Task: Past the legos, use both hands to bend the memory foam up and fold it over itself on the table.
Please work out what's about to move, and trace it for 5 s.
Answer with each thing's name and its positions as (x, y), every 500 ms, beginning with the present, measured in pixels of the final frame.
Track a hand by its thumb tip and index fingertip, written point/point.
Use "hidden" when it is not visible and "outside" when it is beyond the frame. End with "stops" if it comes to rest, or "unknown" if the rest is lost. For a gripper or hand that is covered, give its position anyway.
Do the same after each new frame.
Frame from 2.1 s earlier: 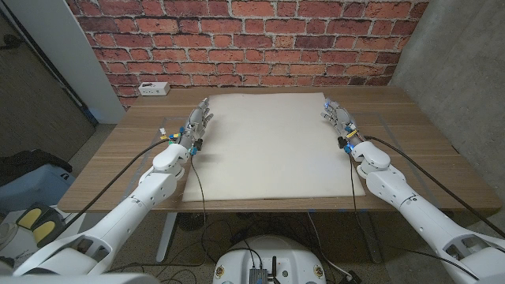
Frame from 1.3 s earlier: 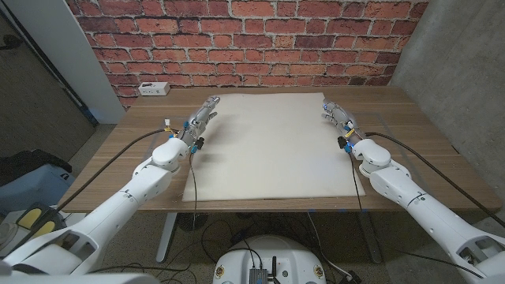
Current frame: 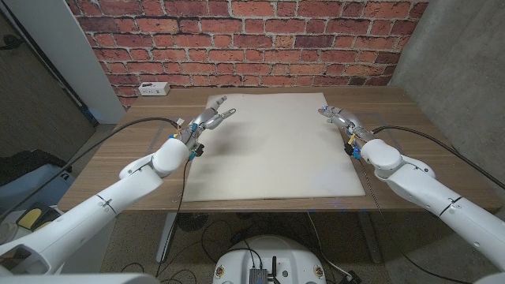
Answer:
left robot hand: (235, 110)/(226, 97) (237, 115)/(228, 100) (240, 120)/(230, 104) (241, 126)/(231, 108) (241, 132)/(231, 114) (241, 139)/(230, 119) (242, 146)/(231, 125) (242, 153)/(231, 130) (242, 161)/(231, 134) (240, 172)/(231, 141) (238, 182)/(231, 149)
right robot hand: (319, 110)/(324, 107) (318, 115)/(323, 111) (317, 120)/(323, 115) (319, 126)/(325, 119) (322, 132)/(328, 124) (324, 139)/(330, 130) (325, 145)/(332, 135) (326, 153)/(336, 142) (327, 161)/(338, 147) (328, 168)/(341, 151) (329, 173)/(342, 154)

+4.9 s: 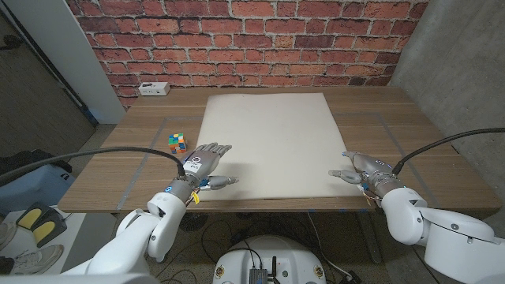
white memory foam sheet: (271, 146) (271, 146) (271, 146) (271, 146) (271, 146) (271, 146) (271, 146) (269, 142) (267, 140) stops
left robot hand: (238, 180)/(231, 147) (238, 189)/(230, 156) (234, 193)/(229, 160) (233, 196)/(229, 163) (232, 199)/(228, 165) (230, 201)/(228, 167) (226, 199)/(227, 168) (226, 197)/(225, 167) (231, 197)/(228, 163) (232, 195)/(228, 159) (233, 193)/(230, 156)
right robot hand: (329, 172)/(342, 154) (328, 177)/(342, 156) (326, 179)/(340, 158) (326, 186)/(337, 161) (326, 193)/(334, 163) (326, 199)/(330, 167) (324, 200)/(325, 173) (331, 187)/(328, 173) (332, 176)/(327, 166) (331, 168)/(326, 159) (329, 160)/(324, 153)

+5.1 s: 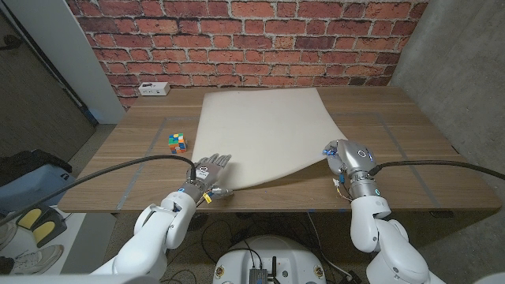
white memory foam sheet: (265, 136) (264, 134) (265, 132) (266, 130) (266, 127) (267, 124) (271, 124) (274, 125) (277, 127) (279, 130) (280, 134)
left robot hand: (234, 192)/(230, 155) (230, 188)/(234, 155) (224, 179)/(231, 159) (224, 169)/(231, 154) (225, 161)/(231, 148) (227, 157)/(232, 146) (230, 157)/(236, 146) (234, 158)/(240, 147) (235, 159)/(241, 149) (233, 160)/(240, 150) (228, 159)/(236, 149)
right robot hand: (328, 159)/(324, 151) (325, 151)/(320, 144) (330, 149)/(325, 143) (334, 150)/(329, 143) (338, 155)/(332, 142) (337, 158)/(334, 135) (333, 156)/(333, 128) (332, 155)/(330, 128) (334, 153)/(330, 131) (339, 151)/(334, 138) (342, 152)/(337, 142)

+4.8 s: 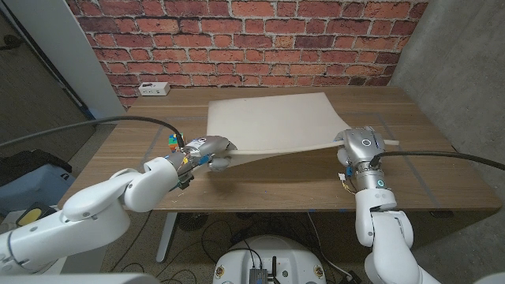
white memory foam sheet: (279, 133) (281, 136) (284, 139) (285, 142) (284, 140) (282, 136) (282, 129) (283, 122) (284, 116) (283, 113) (283, 110)
left robot hand: (230, 160)/(237, 149) (226, 157)/(234, 148) (227, 156)/(235, 147) (227, 154)/(235, 145) (226, 148)/(235, 136) (225, 133)/(232, 121) (228, 118)/(232, 104) (233, 107)/(234, 92) (237, 99)/(236, 84) (234, 97)/(233, 82) (234, 94)/(232, 80)
right robot hand: (342, 149)/(335, 140) (343, 156)/(339, 146) (350, 161)/(346, 149) (356, 164)/(355, 151) (359, 163)/(362, 148) (357, 149)/(363, 134) (356, 129)/(364, 114) (355, 111)/(364, 97) (353, 97)/(362, 83) (341, 86)/(351, 73) (330, 78)/(340, 64)

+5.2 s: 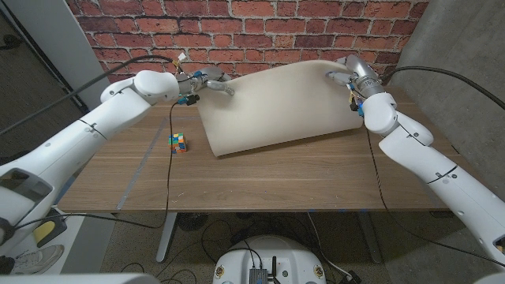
left robot hand: (234, 93)/(232, 80) (233, 93)/(232, 80) (233, 92)/(232, 80) (232, 90)/(234, 78) (235, 89)/(237, 77) (239, 90)/(242, 77) (245, 92)/(248, 79) (247, 97)/(253, 81) stops
right robot hand: (327, 75)/(335, 62) (322, 73)/(331, 60) (318, 73)/(327, 60) (318, 71)/(325, 60) (318, 71)/(322, 60) (315, 72)/(318, 61) (313, 73)/(316, 62) (320, 72)/(322, 55) (319, 69)/(333, 44) (318, 66)/(341, 38) (317, 65)/(343, 34)

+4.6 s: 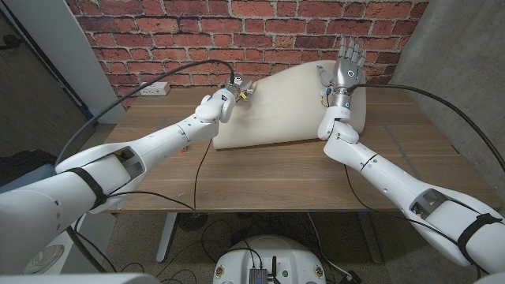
white memory foam sheet: (292, 106) (292, 104) (293, 102) (293, 101) (293, 102) (292, 103) (291, 106) (289, 109) (288, 111) (287, 113) (287, 115)
right robot hand: (318, 65)/(342, 36) (317, 64)/(343, 34) (314, 67)/(336, 39) (306, 76)/(319, 56) (299, 87)/(305, 71) (291, 99)/(297, 83) (289, 105)/(292, 90) (287, 109)/(290, 96) (286, 113)/(289, 101) (286, 116)/(288, 105) (285, 119)/(287, 108)

